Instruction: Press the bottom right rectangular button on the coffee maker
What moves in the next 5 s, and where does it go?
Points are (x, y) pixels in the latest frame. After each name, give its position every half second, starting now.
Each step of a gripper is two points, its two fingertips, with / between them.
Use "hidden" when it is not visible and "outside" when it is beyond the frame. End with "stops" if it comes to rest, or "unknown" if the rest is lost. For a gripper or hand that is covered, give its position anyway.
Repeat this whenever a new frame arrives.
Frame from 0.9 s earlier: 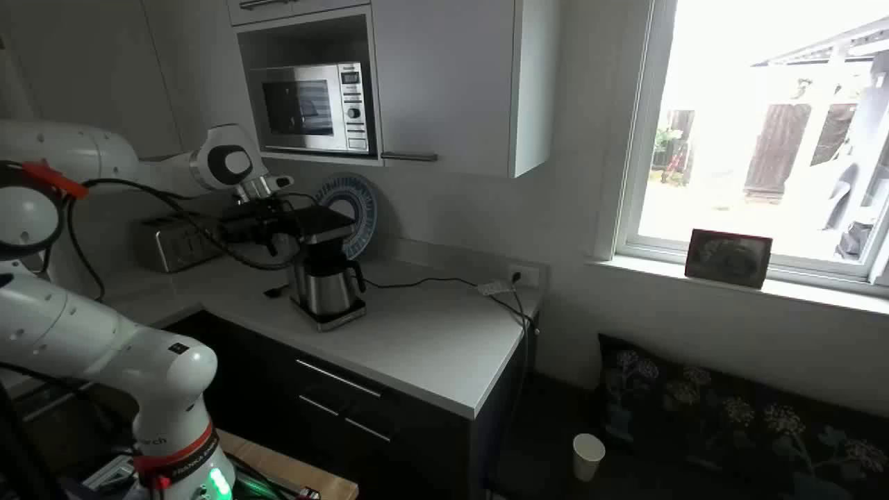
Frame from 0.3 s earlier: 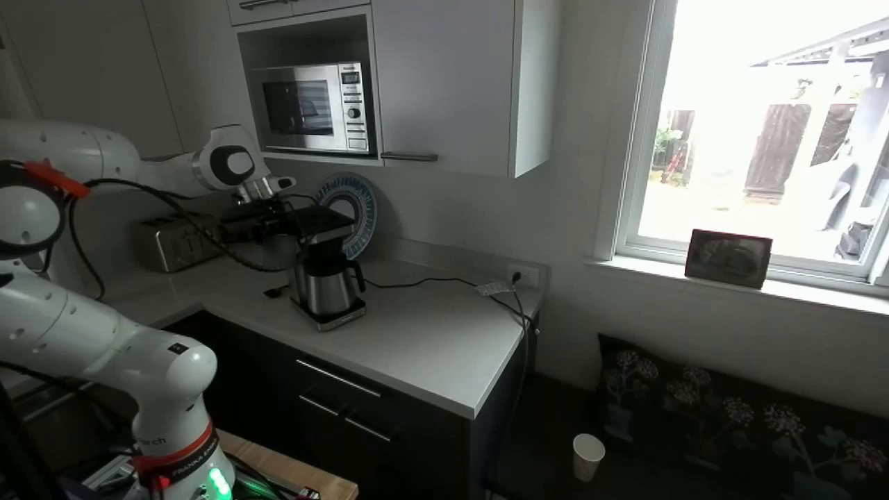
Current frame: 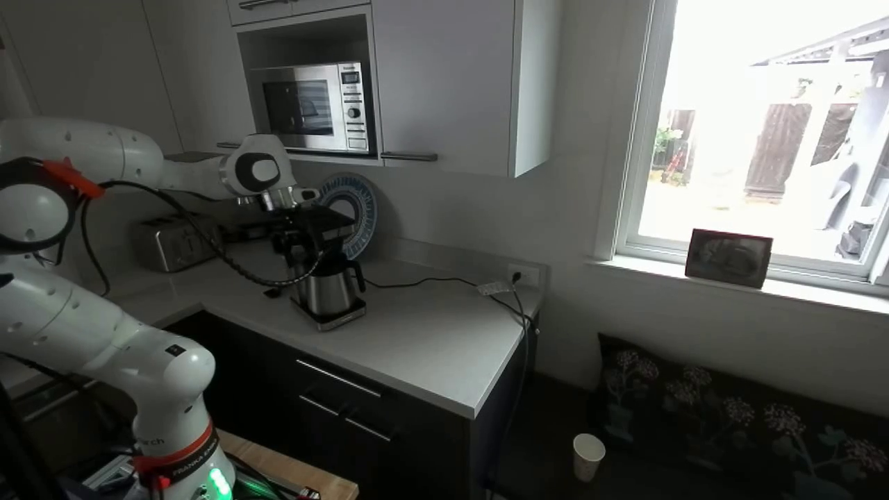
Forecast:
gripper: (321, 265)/(295, 268) (338, 302)/(315, 296) (339, 337)/(326, 320) (333, 351)/(331, 329) (334, 351)/(334, 329) (333, 353)/(341, 331) (332, 338)/(347, 319) (338, 327)/(349, 317) (343, 325)/(344, 325) stops

